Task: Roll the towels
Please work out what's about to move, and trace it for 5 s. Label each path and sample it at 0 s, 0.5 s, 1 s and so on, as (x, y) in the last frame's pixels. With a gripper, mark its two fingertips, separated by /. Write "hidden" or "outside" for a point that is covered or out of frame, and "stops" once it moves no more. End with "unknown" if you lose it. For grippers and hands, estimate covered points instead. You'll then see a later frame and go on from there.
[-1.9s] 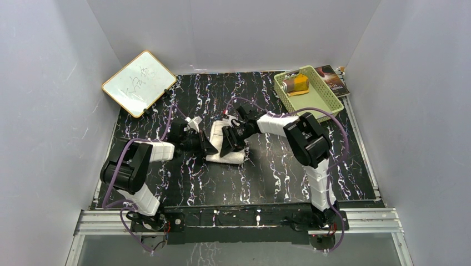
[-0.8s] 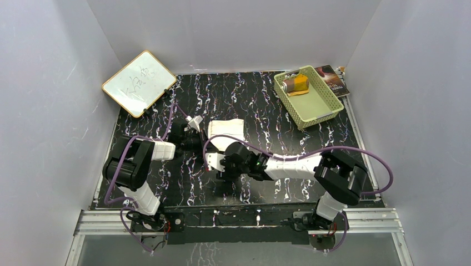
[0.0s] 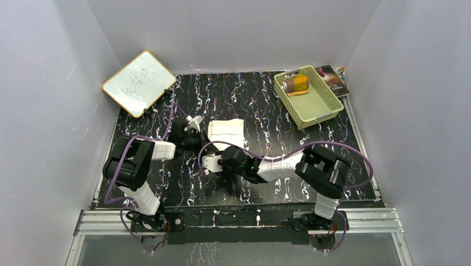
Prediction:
white towel: (226, 140) (226, 144) (225, 148) (222, 149) (220, 148) (221, 146) stops
robot's left gripper: (217, 151)/(218, 150) (216, 150)/(217, 150) (197, 138)/(202, 136) (200, 139)/(205, 137) (206, 147)/(210, 145) (210, 151)/(212, 149) (214, 149)/(216, 148) (214, 150)/(216, 149) (214, 149)/(217, 148) (215, 149)/(217, 148) (211, 148)/(215, 146)
robot's right gripper: (226, 161)/(226, 152) (225, 158)/(225, 154) (222, 166)/(223, 163) (217, 162)/(219, 161) (218, 158)/(219, 158) (217, 158)/(220, 158) (220, 144)/(229, 138) (220, 147)/(230, 134) (223, 164)/(224, 150) (225, 161)/(223, 151) (222, 155)/(221, 151)

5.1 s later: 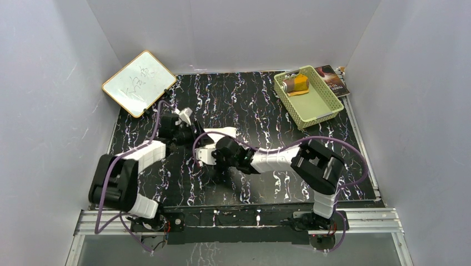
white towel: (219, 145) (213, 153) (210, 156) (210, 156) (209, 152) (208, 152) (208, 152) (208, 151) (211, 152) (217, 149) (220, 146)
robot's left gripper: (205, 144)/(213, 141) (195, 137)/(204, 135) (202, 150)/(208, 147) (204, 155)/(209, 151) (203, 153)/(209, 150) (203, 153)/(208, 150) (204, 153)/(209, 149) (204, 152)/(209, 149) (189, 130)/(198, 125) (192, 147)/(200, 141) (201, 153)/(208, 146)
robot's right gripper: (218, 158)/(218, 154) (216, 164)/(217, 162) (209, 164)/(210, 163) (209, 162)/(212, 160) (218, 146)/(226, 137) (213, 164)/(220, 144) (215, 168)/(216, 148) (212, 161)/(212, 150) (214, 162)/(216, 154) (219, 157)/(225, 151) (217, 149)/(224, 148)

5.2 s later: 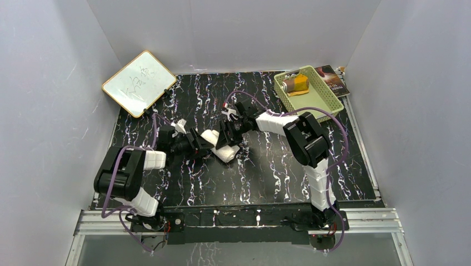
white towel: (221, 146) (222, 146) (228, 143) (228, 143) (226, 143) (229, 139) stops
robot's left gripper: (207, 151)/(213, 145) (209, 141)/(215, 136) (214, 139)/(220, 136) (214, 138)/(221, 136) (215, 137)/(222, 135) (205, 134)/(215, 130) (211, 140)/(219, 134) (219, 137)/(226, 131) (228, 133)/(235, 128) (231, 133)/(234, 132) (233, 125)/(235, 126)
robot's right gripper: (216, 148)/(223, 148) (219, 150)/(223, 150) (223, 143)/(236, 137) (219, 145)/(230, 134) (223, 149)/(231, 139) (222, 149)/(228, 144) (230, 139)/(234, 138) (232, 142)/(235, 143) (232, 142)/(235, 143) (230, 139)/(241, 138) (238, 131)/(246, 125)

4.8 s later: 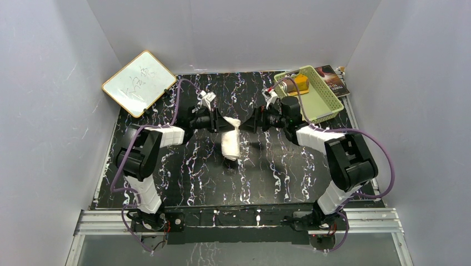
white towel: (230, 138) (233, 134) (233, 131) (231, 129) (230, 127) (229, 124) (247, 116) (297, 98) (319, 92) (310, 95) (305, 95)
robot's left gripper: (232, 127)/(235, 128) (236, 121)/(236, 122) (236, 120)/(237, 121) (232, 115)/(234, 117) (230, 116)/(232, 117) (227, 115)/(233, 117) (199, 94)/(210, 94) (189, 101)/(201, 99) (191, 116)/(203, 112) (193, 126)/(204, 120) (194, 130)/(204, 123)
robot's right gripper: (238, 127)/(249, 123) (239, 135)/(242, 126) (232, 137)/(236, 129) (227, 135)/(232, 130) (225, 134)/(229, 132) (225, 134)/(227, 132) (237, 117)/(240, 116) (295, 90)/(298, 93) (315, 94)/(318, 99) (305, 99)/(308, 106) (299, 95)/(303, 103)

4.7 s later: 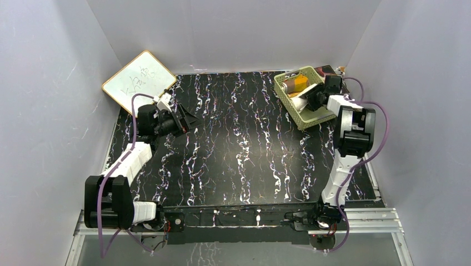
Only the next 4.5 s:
robot's left gripper: (193, 127)/(204, 121) (194, 131)/(205, 124) (193, 131)/(205, 125) (193, 134)/(204, 127) (193, 134)/(204, 128) (193, 135)/(204, 129) (193, 137)/(205, 131) (193, 132)/(205, 126) (185, 111)/(200, 107) (173, 110)/(191, 111)
robot's right gripper: (301, 97)/(305, 104) (299, 94)/(303, 102) (295, 87)/(302, 101) (297, 90)/(305, 105) (307, 97)/(309, 101) (305, 104)/(306, 105) (304, 98)/(304, 99) (302, 100)/(305, 104) (287, 80)/(304, 90) (263, 113)/(284, 114)

